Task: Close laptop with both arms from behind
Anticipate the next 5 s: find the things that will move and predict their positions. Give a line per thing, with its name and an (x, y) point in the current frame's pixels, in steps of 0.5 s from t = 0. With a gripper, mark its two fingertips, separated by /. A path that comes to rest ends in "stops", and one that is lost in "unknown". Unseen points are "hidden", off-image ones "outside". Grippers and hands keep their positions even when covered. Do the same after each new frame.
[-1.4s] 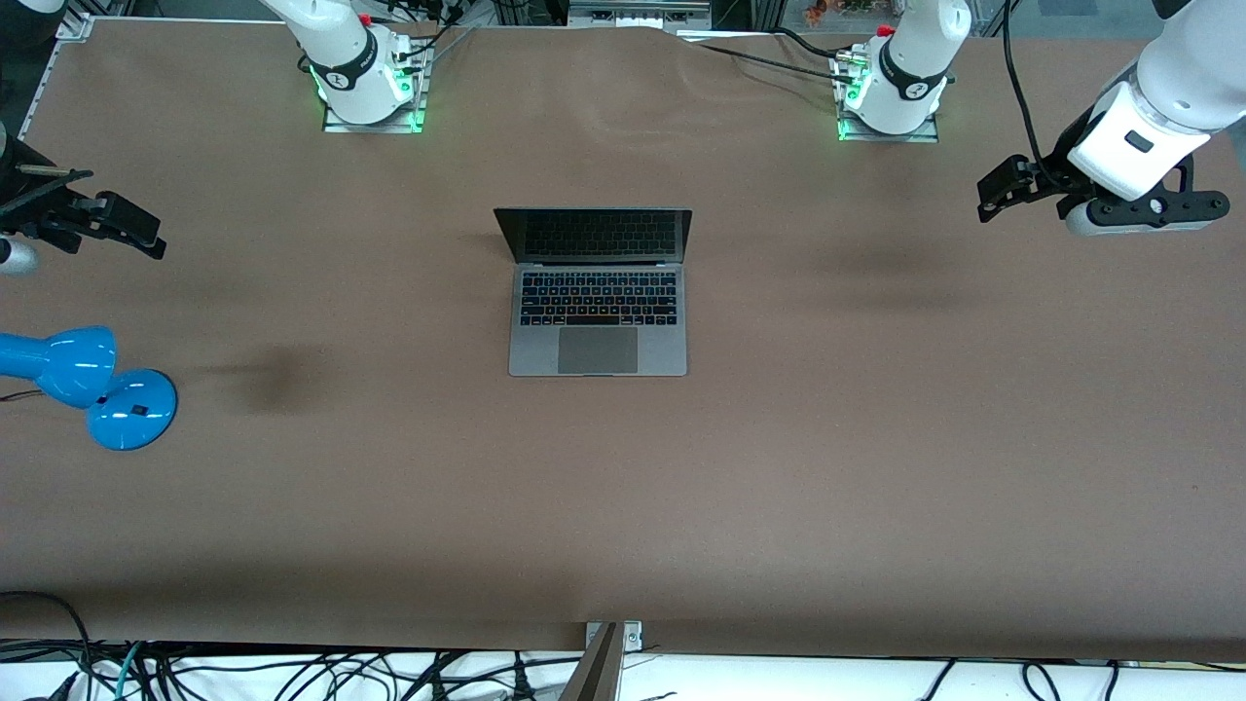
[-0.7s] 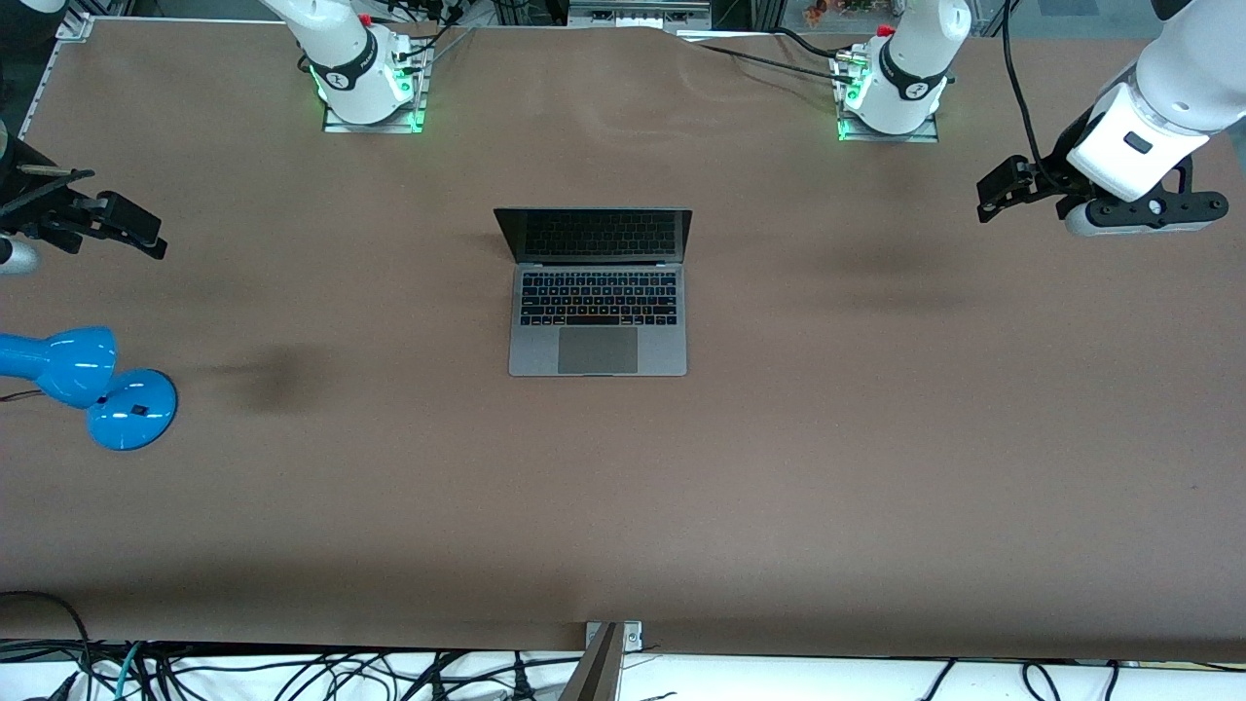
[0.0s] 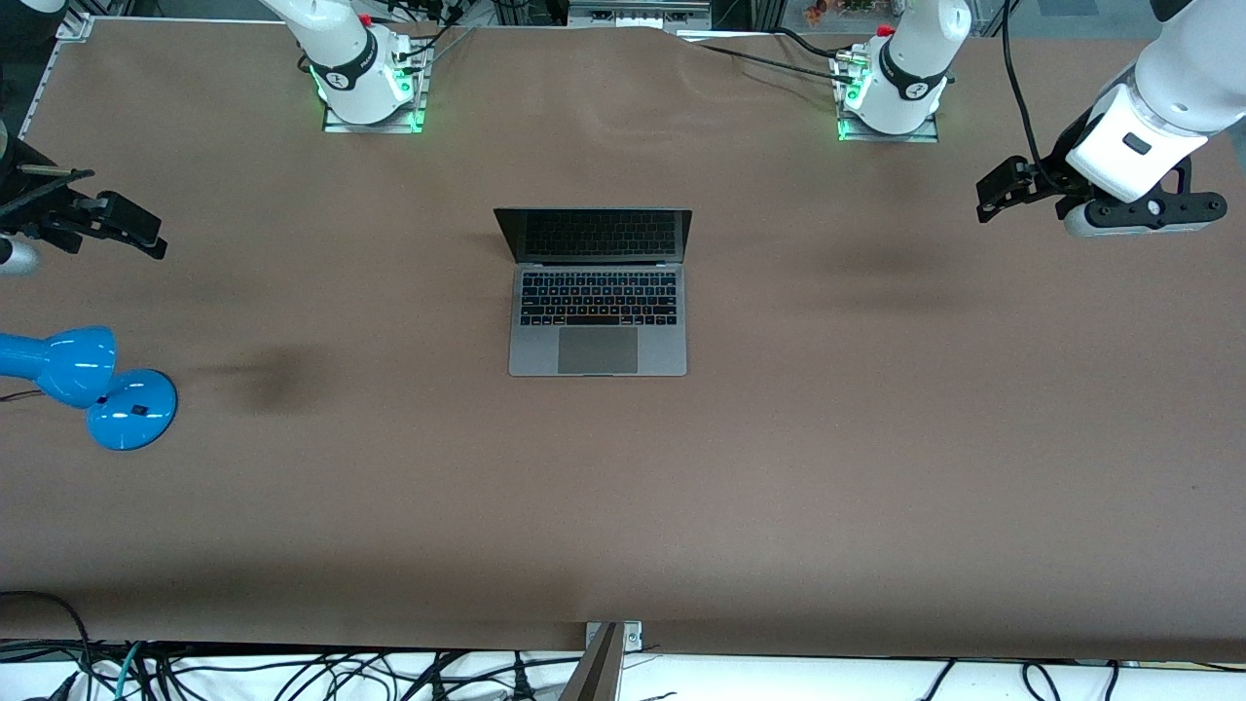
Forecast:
robot's left gripper: (981, 216)/(1054, 212) (976, 216)/(1049, 212) (893, 216)/(966, 214) (831, 206)/(903, 206) (818, 205)/(888, 205) (783, 187)/(848, 192) (724, 164)/(782, 165) (691, 153)/(730, 148) (676, 164)/(677, 164) (667, 200)/(667, 200) (667, 221)/(667, 221)
robot's right gripper: (82, 247)/(160, 252) (82, 247)/(160, 252) (82, 247)/(160, 252) (100, 245)/(178, 248) (265, 222)/(335, 208) (386, 194)/(415, 185) (469, 169)/(470, 169) (503, 166)/(504, 166) (515, 181)/(515, 180) (519, 203)/(519, 202) (518, 228)/(518, 227)

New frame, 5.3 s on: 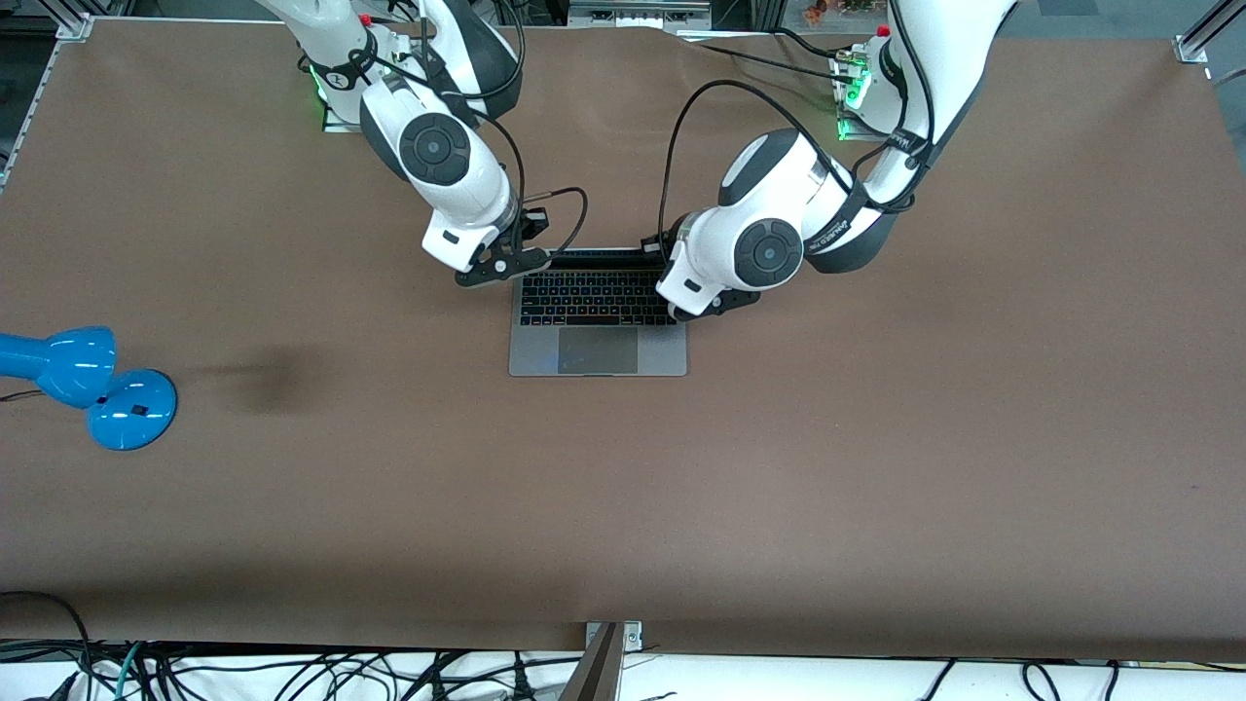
robot's left gripper: (666, 237)/(666, 236) (672, 256)/(672, 256) (673, 267)/(673, 267) (672, 292)/(673, 292) (670, 315)/(670, 315) (673, 328)/(674, 328) (672, 337)/(672, 337) (672, 340)/(673, 339) (668, 345)/(681, 341) (697, 347)/(749, 335) (770, 307)/(835, 301)
robot's right gripper: (516, 244)/(517, 244) (513, 272)/(514, 272) (520, 298)/(520, 298) (515, 316)/(516, 315) (515, 337)/(515, 337) (516, 350)/(516, 350) (517, 358)/(517, 357) (522, 364)/(522, 364) (520, 375)/(529, 373) (439, 384)/(488, 375) (317, 364)/(377, 360)

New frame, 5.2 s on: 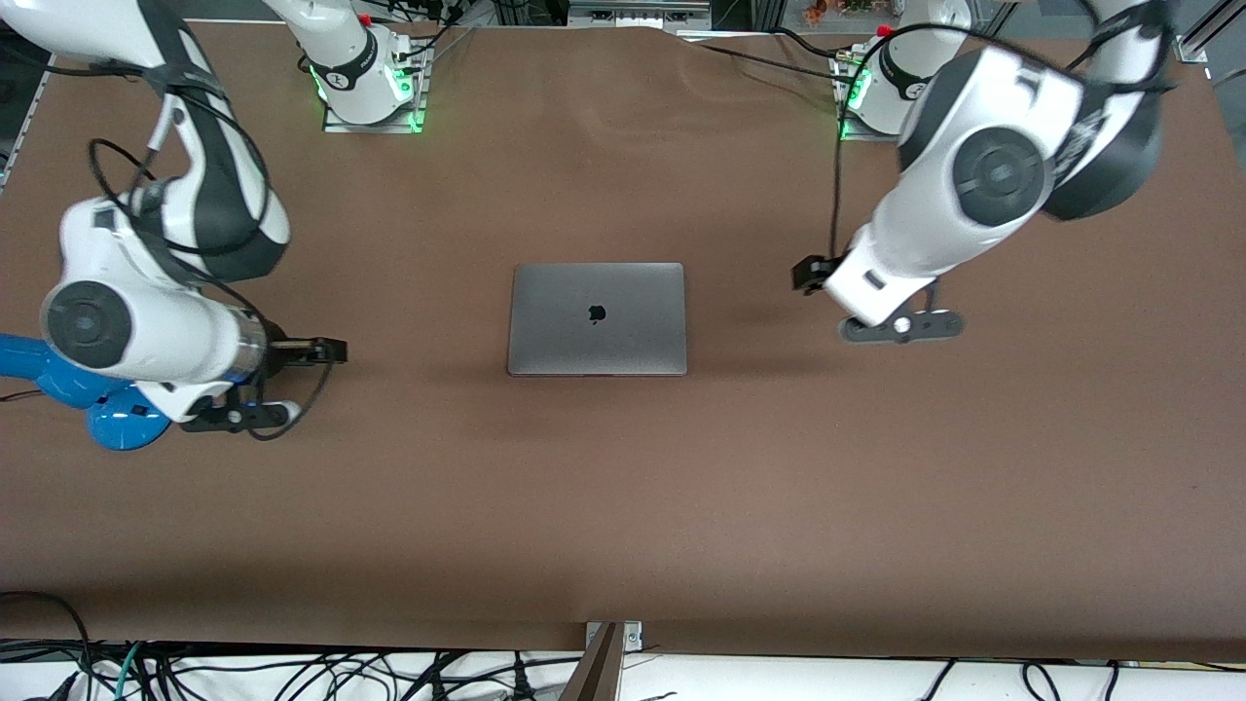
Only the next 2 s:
robot's left gripper: (805, 289)/(873, 285) (885, 236)/(956, 234) (947, 213)/(1021, 212) (1003, 235)/(1080, 232) (998, 247)/(1076, 245)
robot's right gripper: (276, 360)/(338, 357) (186, 336)/(261, 337) (90, 239)/(170, 249) (84, 209)/(164, 217) (98, 219)/(176, 226)

